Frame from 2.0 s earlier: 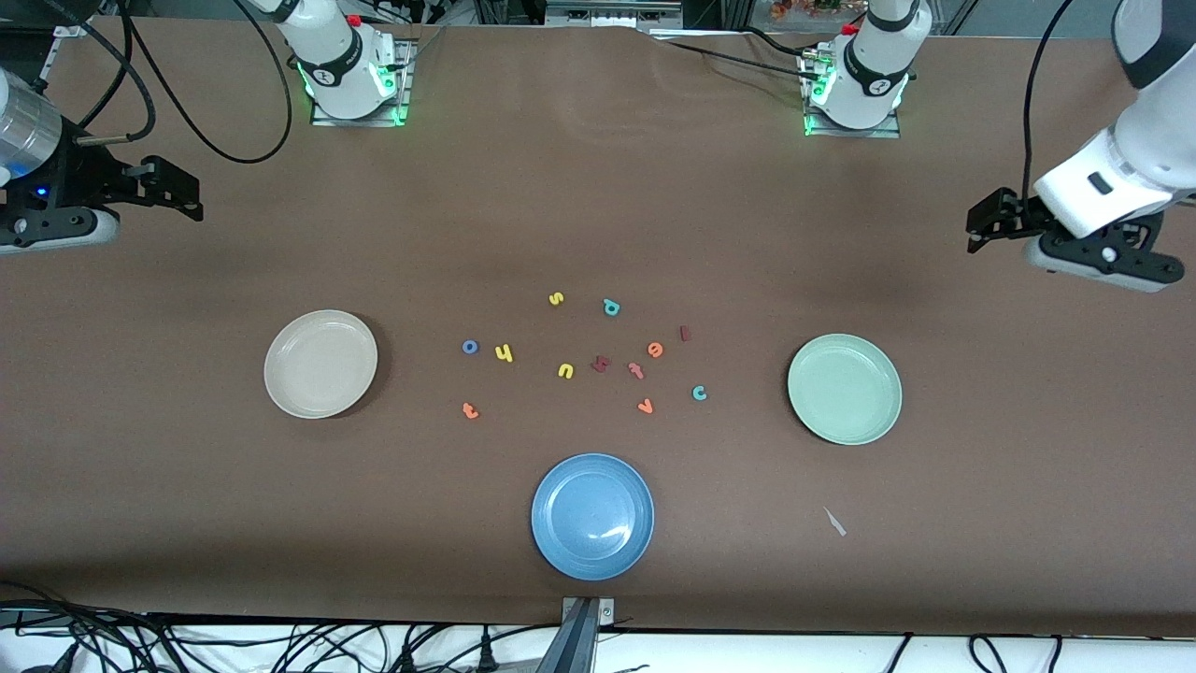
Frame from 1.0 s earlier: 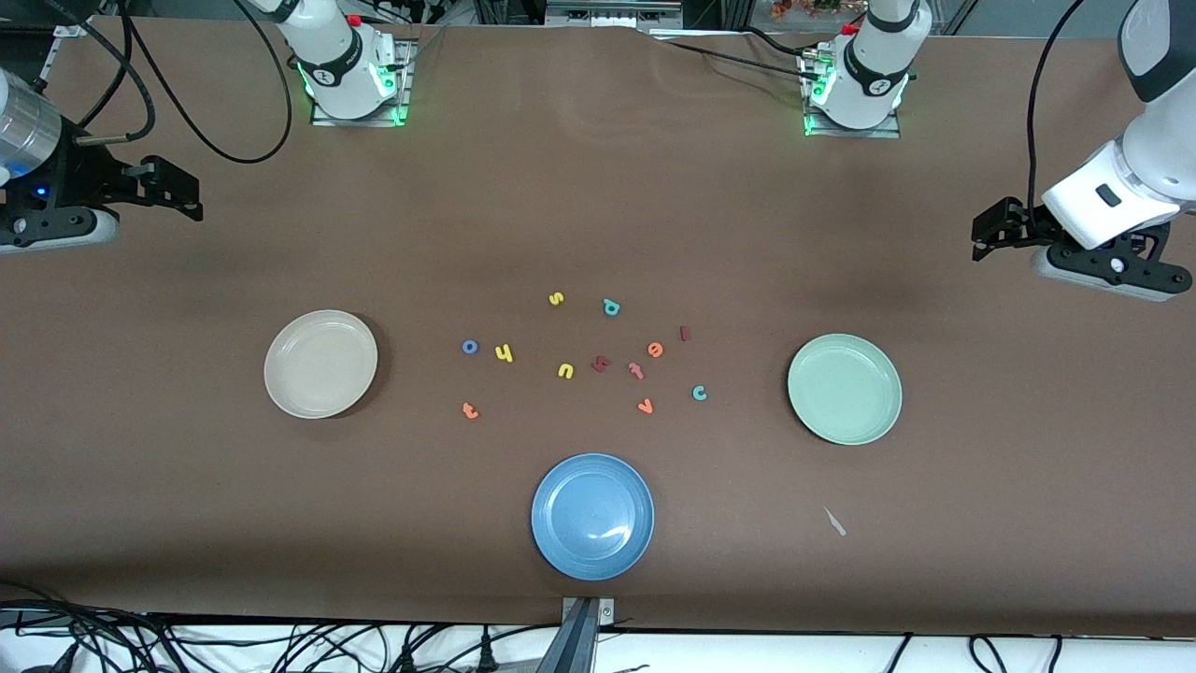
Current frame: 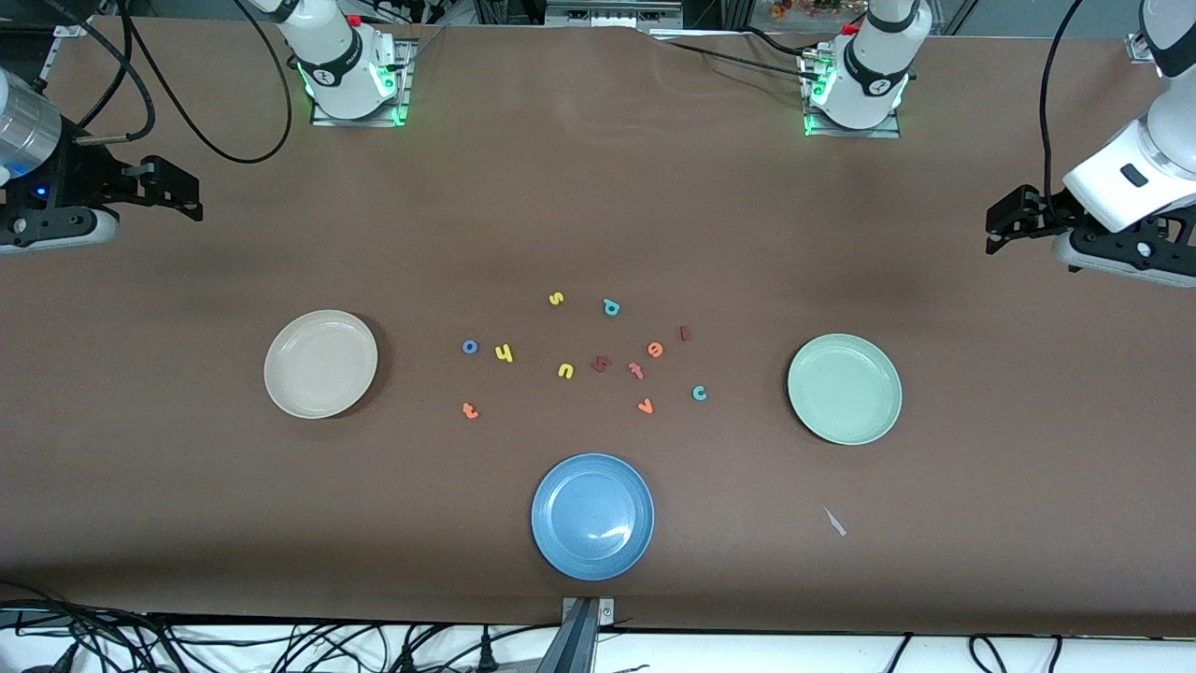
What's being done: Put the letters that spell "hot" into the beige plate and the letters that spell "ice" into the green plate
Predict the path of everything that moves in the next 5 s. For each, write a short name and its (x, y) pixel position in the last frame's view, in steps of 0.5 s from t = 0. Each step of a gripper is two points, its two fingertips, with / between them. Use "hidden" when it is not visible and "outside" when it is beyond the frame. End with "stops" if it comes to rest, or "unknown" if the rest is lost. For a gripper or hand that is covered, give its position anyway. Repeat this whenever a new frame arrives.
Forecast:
robot's left gripper: (990, 248)/(1066, 264) (987, 244)/(1062, 261) (984, 241)/(1059, 258) (984, 240)/(1058, 257) (977, 239)/(1051, 253) (976, 237)/(1050, 251) (976, 237)/(1050, 251) (976, 237)/(1050, 251) (976, 237)/(1050, 251) (976, 238)/(1050, 251) (920, 265)/(987, 277)

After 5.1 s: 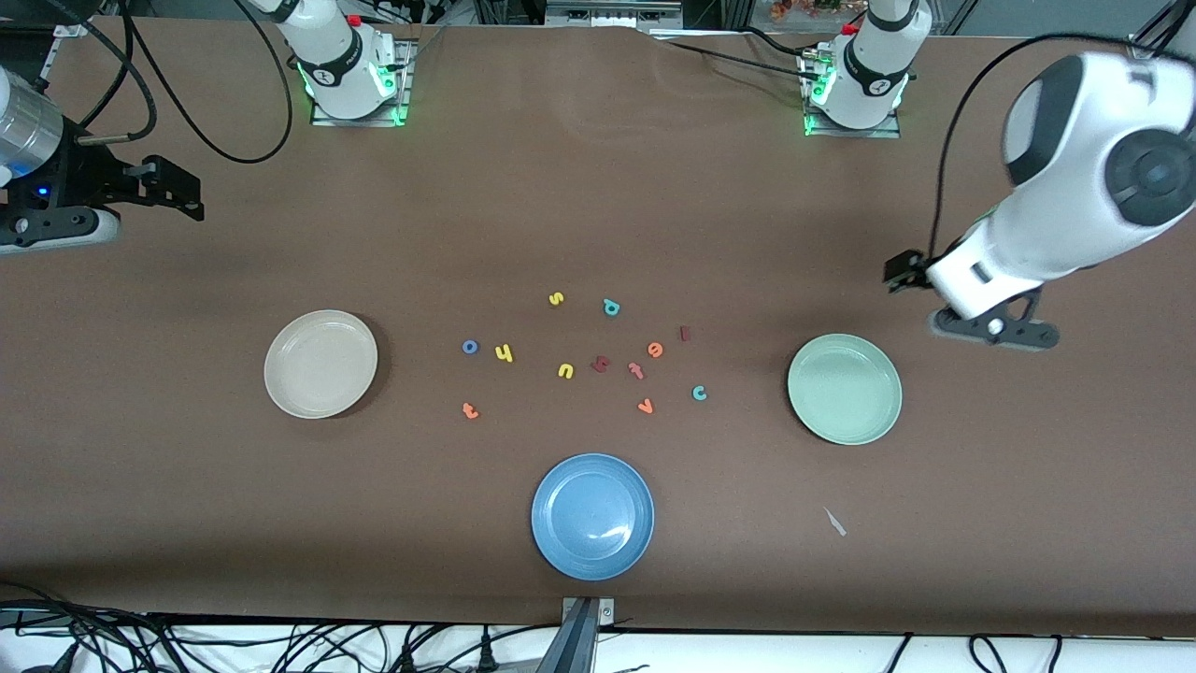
robot's left gripper: (894, 285)/(961, 296) (768, 365)/(826, 355) (704, 390)/(754, 375) (656, 347)/(705, 343) (666, 323)/(688, 323) (671, 329)/(686, 329) (672, 331)/(684, 331) (677, 332)/(681, 332) (707, 335)/(710, 335) (786, 354)/(789, 355) (870, 373)/(873, 375)
robot's right gripper: (123, 224)/(198, 215) (154, 217)/(224, 205) (168, 222)/(235, 208) (206, 250)/(272, 232) (278, 283)/(338, 265) (334, 312)/(390, 302) (390, 330)/(442, 327) (442, 320)/(488, 319) (442, 333)/(488, 330) (445, 344)/(489, 339) (450, 345)/(485, 341)

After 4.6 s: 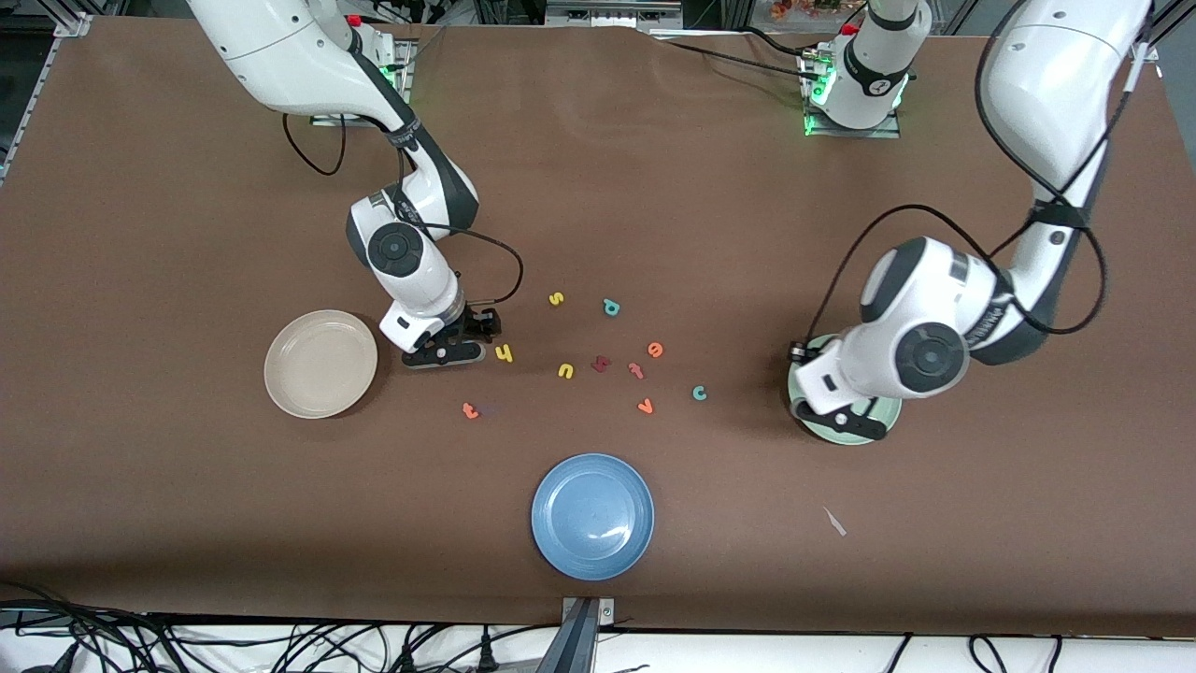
robot's left gripper: (811, 362)/(815, 363) (875, 379)/(879, 380) (847, 383)/(851, 385) (838, 373)/(875, 390) (828, 373)/(879, 399) (806, 372)/(857, 401) (741, 368)/(787, 400) (719, 362)/(756, 403) (696, 354)/(723, 399) (700, 364)/(719, 403) (692, 370)/(707, 407)
robot's right gripper: (446, 344)/(487, 340) (451, 346)/(484, 342) (454, 347)/(480, 344) (458, 347)/(478, 345) (461, 347)/(475, 345) (442, 348)/(458, 346) (382, 363)/(398, 360) (339, 360)/(355, 355) (331, 354)/(346, 350) (317, 357)/(354, 346) (373, 349)/(421, 337)

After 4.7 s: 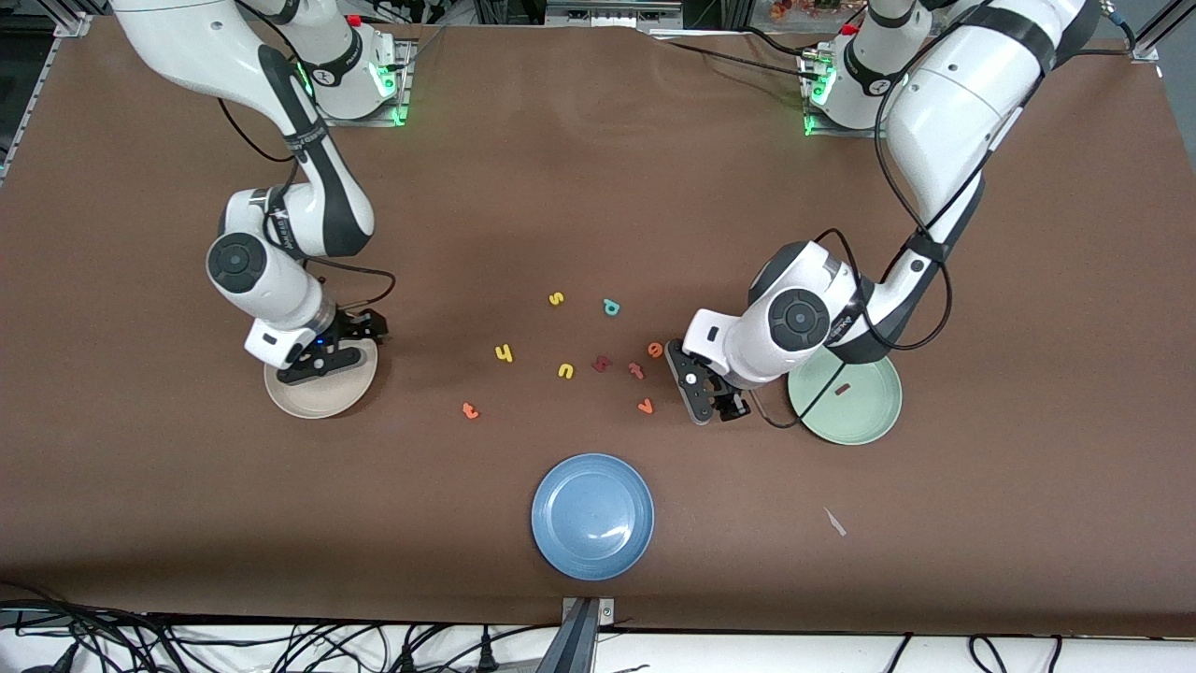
yellow letter h: (503, 351) (503, 351) (503, 351) (503, 351) (503, 351) (503, 351) (503, 351) (503, 351) (503, 353) (491, 363) (432, 380)
robot's left gripper: (696, 366)/(712, 404) (696, 373)/(709, 408) (694, 375)/(705, 405) (694, 389)/(698, 401) (699, 389)/(703, 401) (738, 382)/(743, 395) (792, 393)/(797, 406) (829, 400)/(833, 413) (832, 395)/(835, 408) (834, 379)/(848, 424) (778, 350)/(814, 393)
robot's right gripper: (327, 355)/(375, 341) (402, 344)/(450, 334) (471, 329)/(520, 322) (478, 336)/(526, 328) (483, 354)/(531, 343) (487, 355)/(527, 345) (491, 356)/(519, 348) (495, 356)/(513, 350) (498, 356)/(511, 352) (483, 362)/(496, 358) (423, 375)/(436, 370)

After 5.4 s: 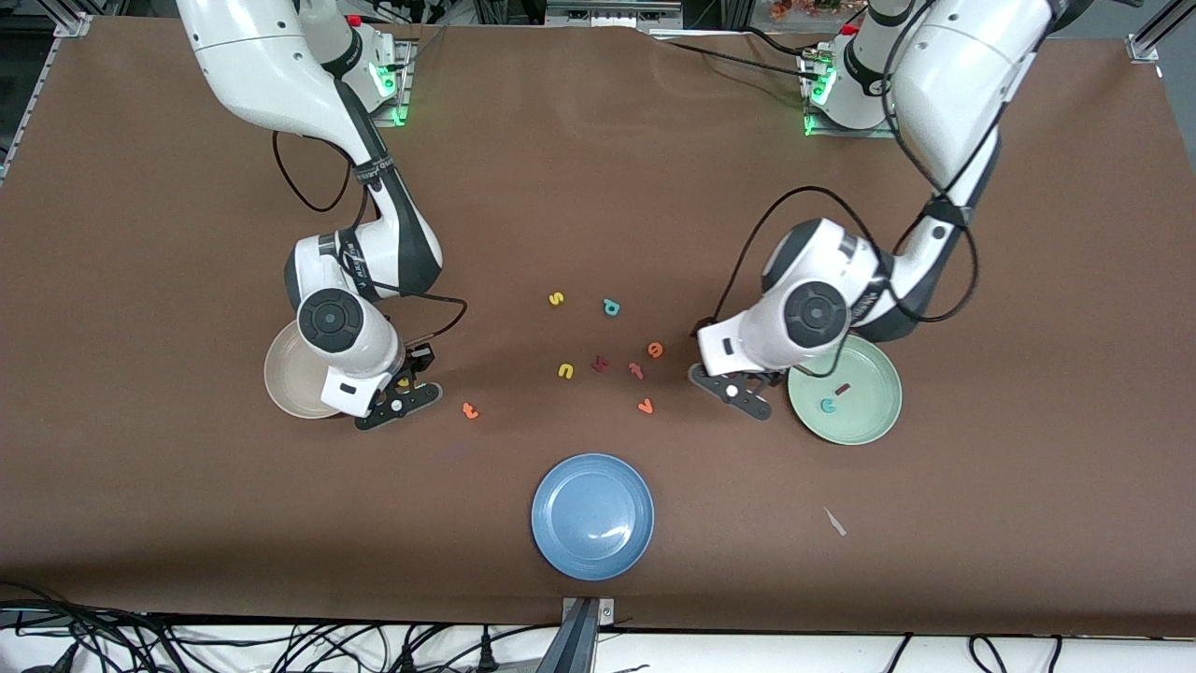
yellow letter h: (404, 387) (348, 394) (320, 391) (321, 393) hidden (321, 394) stops
orange letter e: (654, 350) hidden hidden hidden hidden hidden hidden hidden hidden hidden (828, 383)
robot's left gripper: (701, 344)/(745, 371) (650, 335)/(686, 357) (644, 339)/(669, 356) (650, 344)/(664, 354) (656, 348)/(667, 356) (745, 355)/(757, 364) (819, 368)/(829, 379) (835, 379)/(845, 390) (833, 368)/(857, 396) (841, 348)/(884, 386) (908, 326)/(971, 355)
robot's right gripper: (395, 382)/(409, 377) (343, 388)/(357, 382) (301, 387)/(320, 381) (291, 388)/(341, 372) (356, 377)/(405, 361) (403, 381)/(452, 364) (426, 398)/(473, 378) (433, 411)/(479, 392) (439, 417)/(481, 399) (447, 419)/(479, 405) (458, 417)/(483, 406)

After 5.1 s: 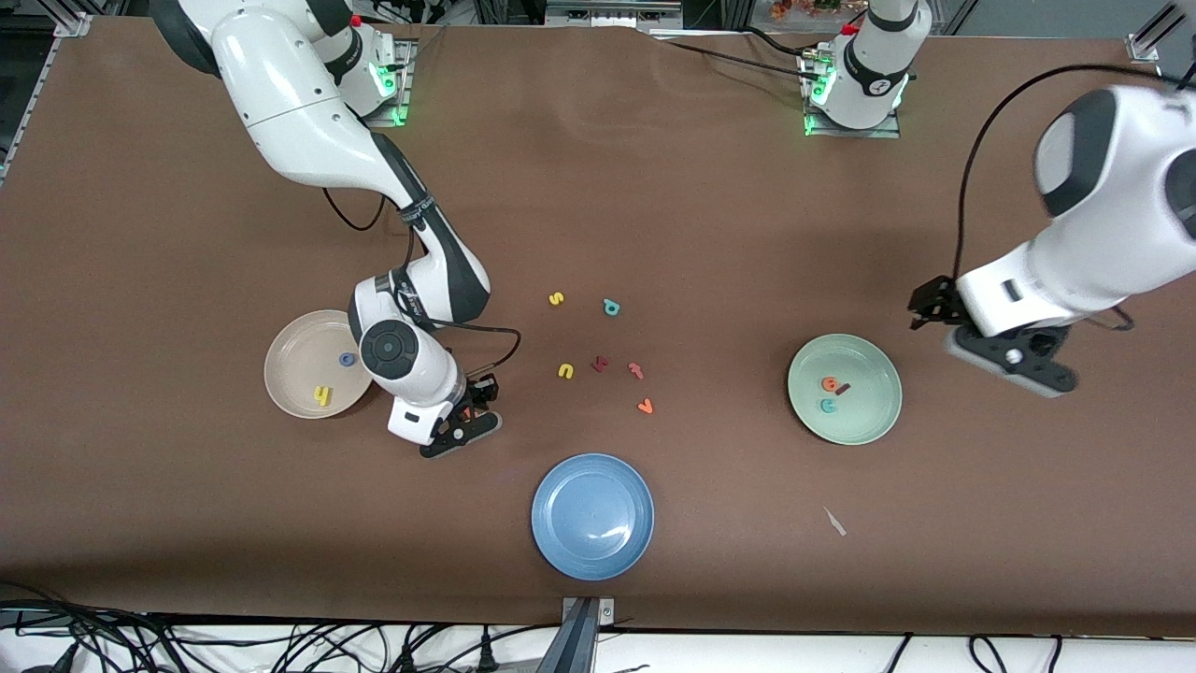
orange letter t: (469, 409) (469, 409) (469, 409) hidden hidden hidden hidden (344, 378) stops
robot's left gripper: (918, 323)/(983, 352) (936, 284)/(1009, 297) (938, 257)/(1013, 266) (968, 243)/(1044, 248) (961, 233)/(1037, 237) (943, 229)/(1018, 230) (929, 228)/(1004, 227) stops
robot's right gripper: (459, 417)/(483, 406) (465, 415)/(475, 411) (466, 415)/(475, 411) (445, 416)/(455, 412) (395, 395)/(405, 391) (336, 382)/(346, 378) (322, 379)/(348, 368) (298, 366)/(349, 344) (281, 346)/(335, 320) (272, 336)/(329, 308) (238, 321)/(298, 290)

